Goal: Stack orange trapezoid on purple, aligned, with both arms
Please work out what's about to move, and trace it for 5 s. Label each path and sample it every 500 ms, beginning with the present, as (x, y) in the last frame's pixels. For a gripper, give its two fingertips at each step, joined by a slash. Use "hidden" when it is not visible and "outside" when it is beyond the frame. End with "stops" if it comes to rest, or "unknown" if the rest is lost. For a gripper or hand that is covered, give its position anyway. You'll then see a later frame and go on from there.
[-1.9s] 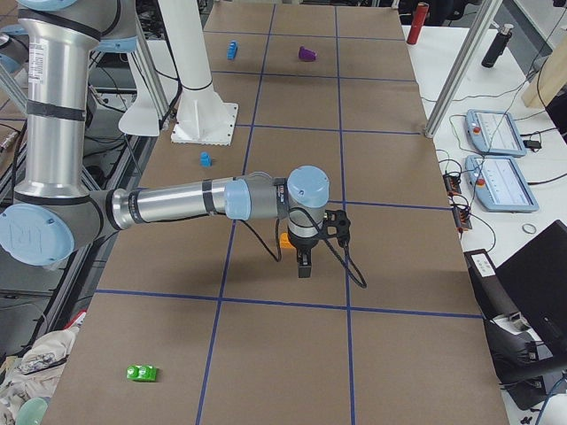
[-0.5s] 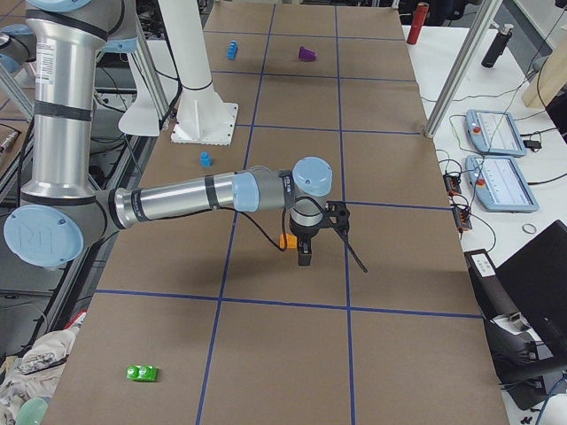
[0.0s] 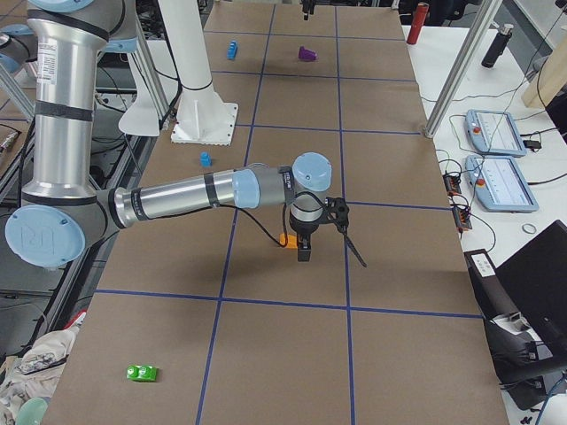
purple trapezoid block: (307, 54) (307, 54) (307, 54) (308, 57) (309, 61) (311, 64) (308, 85) (304, 110) (302, 120) (300, 121) (299, 123)
robot's left gripper: (305, 18)/(299, 23) (302, 39)/(299, 46) (301, 50)/(298, 58) (301, 54)/(299, 59) (301, 55)/(300, 58) (306, 59)/(305, 62) (299, 86)/(299, 89) (300, 113)/(300, 118) (298, 119)/(297, 123) stops

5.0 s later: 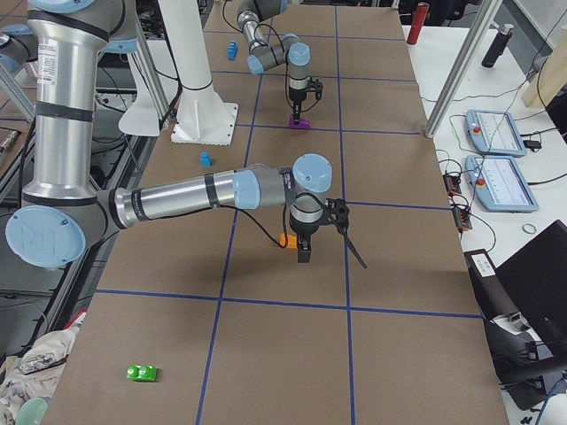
orange trapezoid block: (289, 241) (289, 241) (289, 241) (289, 241) (289, 241) (289, 241) (289, 240) (291, 233) (300, 200) (307, 166) (303, 146)
robot's left gripper: (295, 121)/(294, 125) (293, 122)/(293, 127) (292, 118)/(292, 127) (295, 84)/(291, 94) (302, 39)/(294, 47) (304, 26)/(296, 32) (305, 27)/(296, 33) (305, 27)/(296, 33) (305, 23)/(298, 30) (311, 5)/(304, 13) outside/(302, 4)
robot's right gripper: (300, 231)/(302, 259) (300, 232)/(302, 259) (300, 230)/(303, 257) (300, 218)/(303, 244) (293, 220)/(294, 244) (291, 225)/(290, 247) (287, 230)/(286, 249) (287, 234)/(287, 242) (294, 209)/(294, 217) (305, 167)/(305, 174) (298, 131)/(298, 137)

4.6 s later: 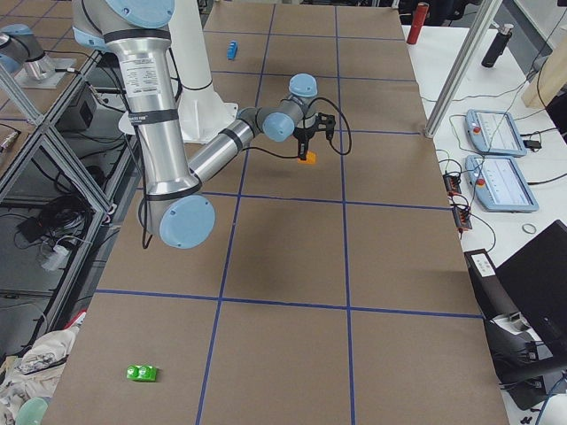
orange trapezoid block: (307, 157) (302, 142) (298, 128) (293, 113) stops
robot's right gripper: (305, 157)/(304, 164) (297, 126)/(296, 132) (291, 114)/(290, 119) stops

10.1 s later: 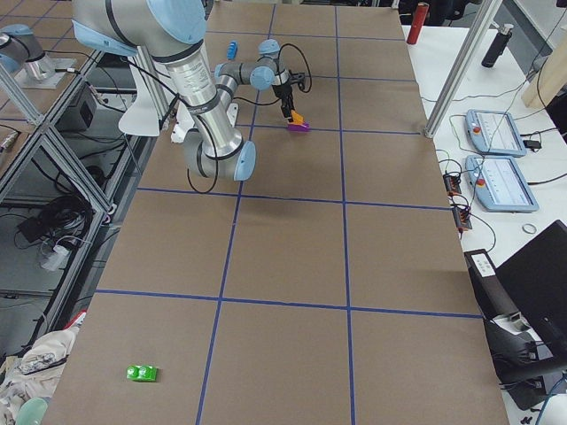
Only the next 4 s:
robot's left gripper: outside/(299, 4) outside/(299, 4) outside outside stops
robot's right gripper: (292, 112)/(291, 122) (296, 107)/(294, 120) (310, 109)/(307, 123) (327, 136)/(329, 152) (329, 197)/(338, 219) (305, 249)/(311, 280) (291, 264)/(293, 296) (295, 264)/(296, 297) (296, 260)/(297, 292)

